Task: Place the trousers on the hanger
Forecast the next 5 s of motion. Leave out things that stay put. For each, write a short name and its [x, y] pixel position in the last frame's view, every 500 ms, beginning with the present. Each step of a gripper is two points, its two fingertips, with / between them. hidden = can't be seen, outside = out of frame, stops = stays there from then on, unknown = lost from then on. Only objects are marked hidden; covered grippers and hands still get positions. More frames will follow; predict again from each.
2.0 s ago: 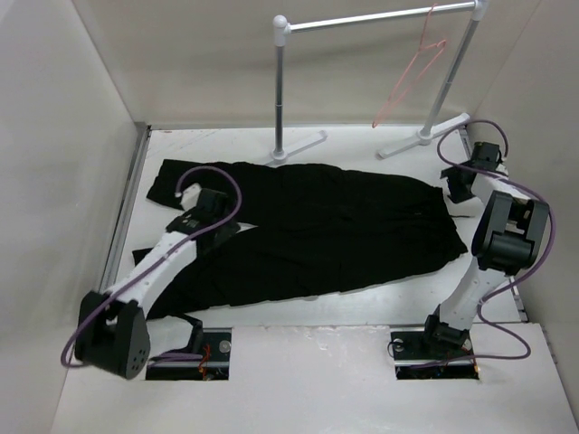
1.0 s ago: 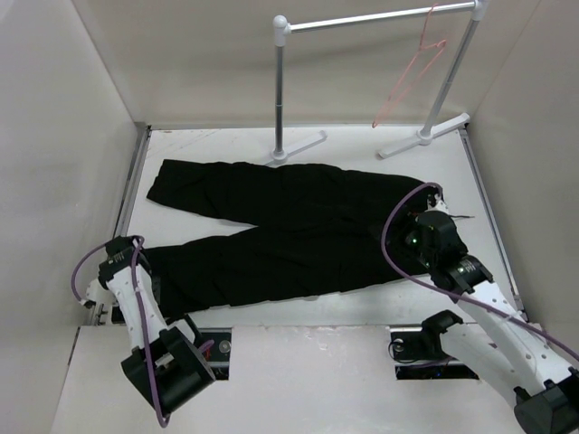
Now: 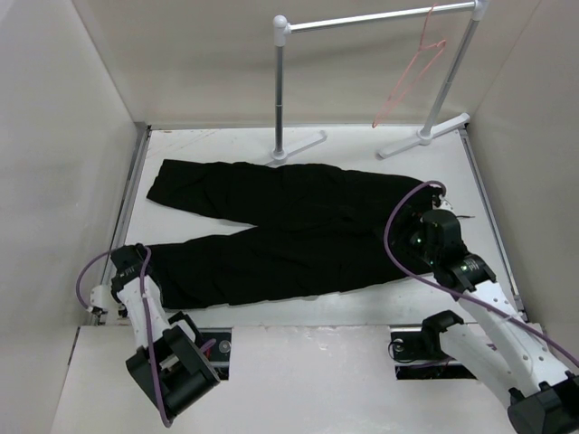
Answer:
black trousers: [303, 232] [303, 226] [303, 225] [303, 224] [295, 209] [294, 199] [299, 192] stops
robot's left gripper: [154, 308]/[154, 304] [133, 258]/[133, 255] [132, 254]/[132, 251] [134, 251]/[134, 248] [118, 218]/[119, 215] [129, 159]/[130, 157] [151, 153]/[157, 146] [127, 186]/[138, 163] [169, 209]/[174, 186] [165, 195]/[167, 179] [160, 199]/[160, 197]
robot's right gripper: [376, 229]/[392, 240] [426, 243]/[433, 253] [435, 256]/[444, 275] [432, 265]/[433, 267] [441, 247]/[442, 247] [440, 201]/[440, 201] [431, 170]/[435, 179] [428, 159]/[437, 178] [413, 202]/[424, 223] [425, 206]/[430, 221] [431, 212]/[431, 212]

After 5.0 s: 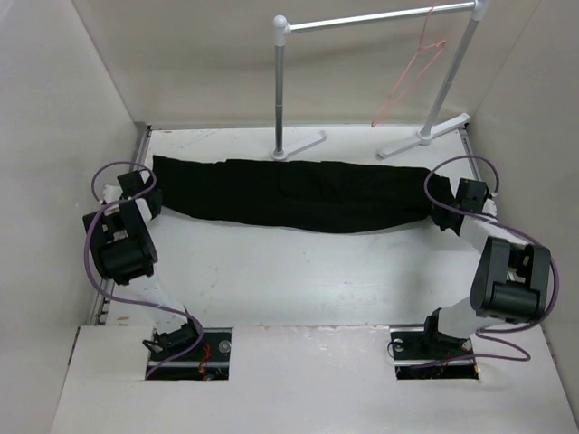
black trousers: [300, 194] [307, 243] [305, 249] [305, 247] [305, 244] [305, 244] [303, 243] [300, 242] [334, 241] [354, 245] [302, 242]
robot's left gripper: [158, 203]/[159, 201] [146, 260]/[148, 256] [137, 232]/[149, 204] [180, 238]/[199, 217] [188, 240]/[207, 221] [199, 239]/[218, 222] [204, 243]/[224, 227] [202, 242]/[220, 225] [230, 219]/[251, 207] [208, 198]/[228, 182] [168, 199]/[184, 179]
robot's right gripper: [432, 212]/[432, 212] [450, 255]/[450, 255] [452, 248]/[458, 274] [455, 243]/[461, 269] [453, 236]/[458, 261] [450, 238]/[457, 266] [448, 223]/[451, 243] [440, 221]/[440, 225] [497, 208]/[497, 209] [445, 170]/[446, 171] [264, 184]/[267, 185]

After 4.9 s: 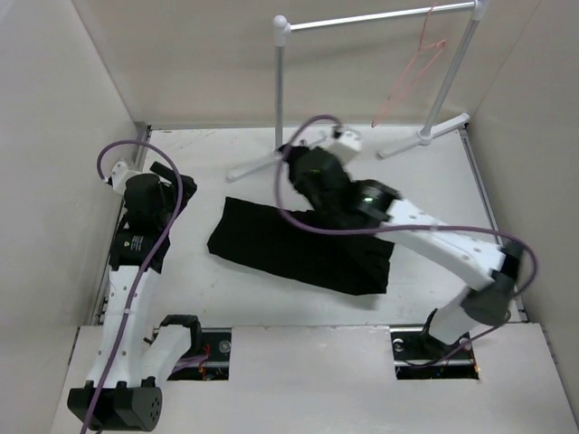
black trousers: [306, 241] [280, 243] [270, 244] stops
robot's left gripper: [173, 198]/[189, 179] [151, 203]/[169, 181] [214, 233]/[235, 221] [190, 250]/[208, 234] [242, 210]/[257, 203] [325, 215]/[342, 213] [332, 219]/[349, 217] [334, 221]/[351, 219] [334, 221]/[351, 219] [334, 221]/[350, 218] [332, 218]/[346, 215]
robot's right gripper: [298, 170]/[299, 171] [229, 241]/[257, 242] [333, 208]/[337, 210] [330, 219]/[345, 226] [336, 222]/[338, 223] [341, 272]/[349, 274] [345, 272]/[350, 274] [347, 272]/[347, 272] [345, 275]/[351, 277] [349, 275]/[349, 275] [359, 286]/[359, 286]

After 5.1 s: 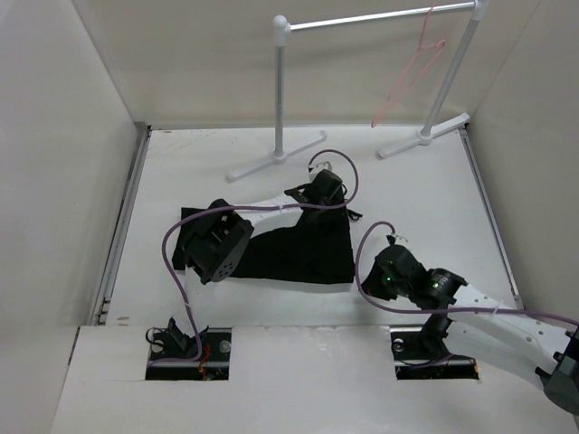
pink wire hanger: [416, 70] [416, 70] [416, 70] [416, 70] [416, 70] [416, 70] [416, 70] [416, 70] [415, 68] [410, 66] [403, 116]
robot's left gripper: [331, 217]/[346, 214] [333, 218]/[347, 215] [333, 218]/[348, 215] [334, 218]/[349, 215] [333, 216]/[351, 212] [317, 198]/[339, 191] [259, 208]/[279, 198] [265, 222]/[272, 219] [264, 230]/[273, 227] [263, 229]/[276, 225] [288, 189]/[302, 185]
robot's right gripper: [360, 288]/[360, 288] [350, 273]/[357, 275] [353, 271]/[353, 271] [364, 281]/[364, 281] [365, 281]/[376, 285] [347, 271]/[348, 272] [346, 235]/[360, 241] [391, 88]/[408, 101] [386, 92]/[389, 94] [388, 75]/[388, 75] [379, 151]/[379, 151]

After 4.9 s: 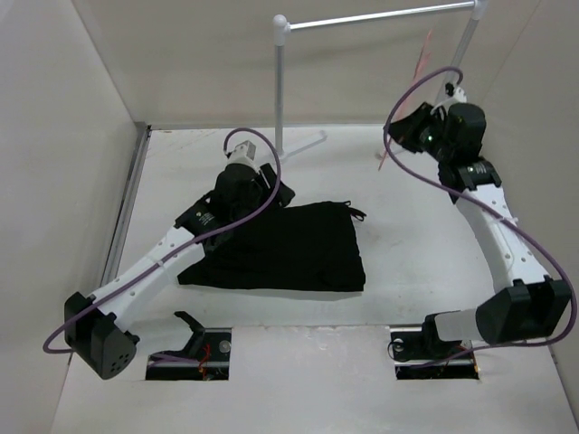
black trousers: [276, 249] [276, 249] [276, 249] [276, 249] [276, 249] [276, 249] [276, 249] [276, 249] [276, 250] [282, 249] [305, 245]
pink wire hanger: [407, 100] [376, 209] [377, 229] [379, 235] [377, 240] [361, 247] [367, 250] [361, 252] [354, 251] [328, 242] [296, 248]
robot's left gripper: [279, 197]/[293, 193] [344, 207]/[358, 206] [375, 214]/[387, 215] [376, 212]/[384, 213] [383, 216]/[385, 216] [355, 219]/[357, 219] [352, 227]/[354, 226] [346, 234]/[348, 233] [337, 235]/[339, 234] [318, 225]/[320, 223] [277, 231]/[279, 230]
robot's right gripper: [386, 126]/[386, 126] [365, 230]/[365, 230] [368, 252]/[368, 252] [373, 258]/[373, 258] [376, 262]/[376, 262] [383, 258]/[383, 258] [363, 234]/[368, 236] [352, 238]/[364, 244] [347, 245]/[349, 246] [352, 242]/[352, 242] [377, 233]/[377, 233]

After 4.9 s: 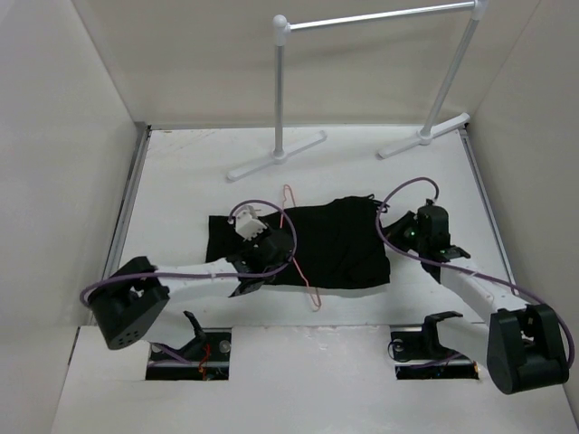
black trousers: [304, 245] [308, 245] [317, 231] [342, 207] [346, 207] [336, 205] [359, 167] [382, 123] [388, 110] [395, 115] [394, 117]
pink wire hanger: [295, 248] [304, 251] [318, 225] [337, 190] [345, 184] [347, 186] [369, 136] [389, 82] [397, 70] [404, 75] [405, 76]
robot's left gripper: [280, 230]/[282, 229] [295, 230]/[298, 229] [311, 208]/[314, 207] [330, 136]/[333, 136] [346, 157]/[349, 157] [335, 148]/[359, 148] [278, 146]/[319, 143] [229, 186]/[265, 176] [224, 194]/[259, 182] [225, 197]/[259, 184] [206, 198]/[239, 182]
robot's right gripper: [375, 232]/[375, 232] [380, 237]/[380, 237] [375, 215]/[390, 229] [388, 197]/[396, 198] [317, 198]/[327, 198] [326, 199]/[326, 199] [345, 158]/[345, 158] [374, 68]/[374, 68] [383, 78]/[383, 78] [387, 71]/[393, 82] [399, 67]/[413, 90]

